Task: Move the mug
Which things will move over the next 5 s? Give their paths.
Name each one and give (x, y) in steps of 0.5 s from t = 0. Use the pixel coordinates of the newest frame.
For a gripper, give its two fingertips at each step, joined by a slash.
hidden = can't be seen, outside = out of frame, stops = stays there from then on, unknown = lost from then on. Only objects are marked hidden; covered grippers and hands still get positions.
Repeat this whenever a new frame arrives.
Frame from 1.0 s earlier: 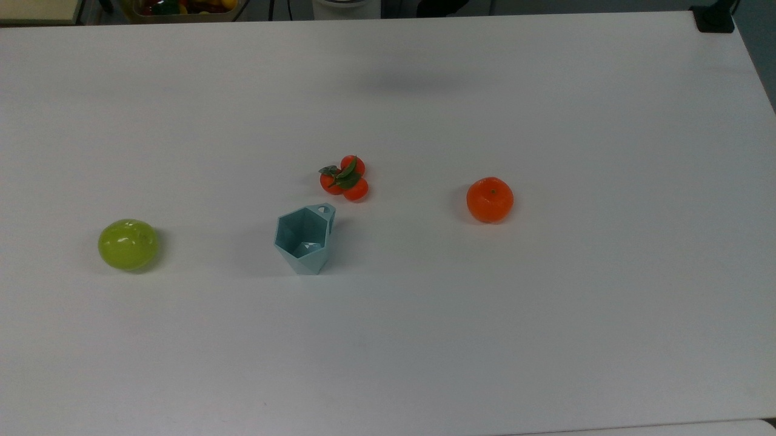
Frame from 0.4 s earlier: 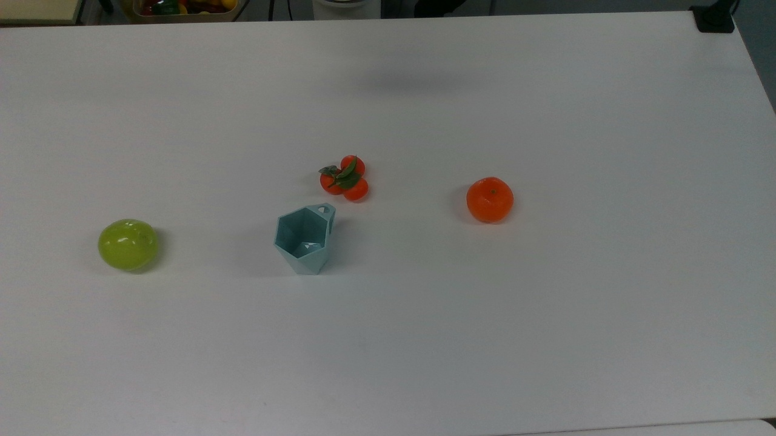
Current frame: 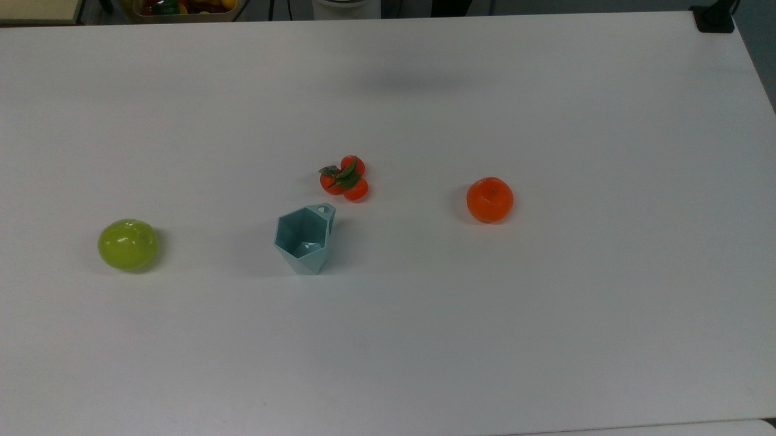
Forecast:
teal hexagonal mug: (304, 239) (304, 239) (304, 239) (304, 239) (304, 239) (304, 239) (304, 239) (303, 240) (300, 245) (296, 244) (295, 182)
gripper: outside (320, 0)/(389, 2) (337, 71)/(396, 90) (320, 141)/(375, 164) (314, 177)/(365, 201) (301, 196)/(349, 220) (302, 211)/(342, 231) (312, 219)/(333, 229) (316, 222)/(328, 228) (314, 219)/(326, 225) (306, 170)/(320, 176)

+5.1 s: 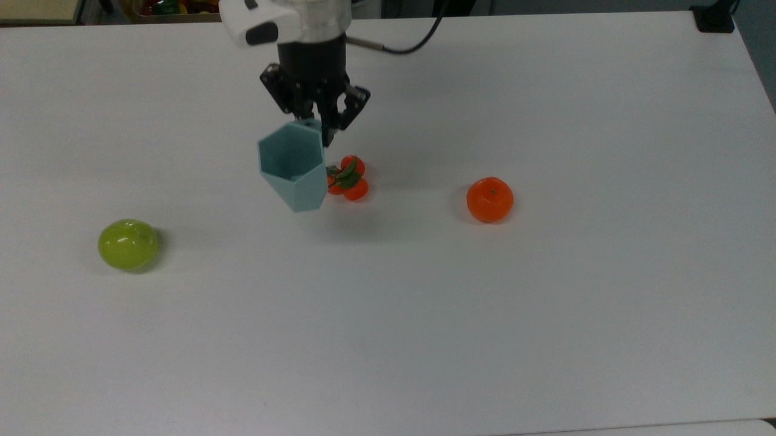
teal hexagonal mug: (295, 165) (323, 72) (312, 46) (301, 62) (295, 87) (295, 95) stops
gripper: (311, 140)/(325, 144) (321, 40)/(337, 41) (303, 16)/(317, 14) (293, 40)/(305, 37) (290, 69)/(302, 67) (289, 75)/(303, 74) (275, 73)/(315, 70) (268, 13)/(322, 7) outside outside outside

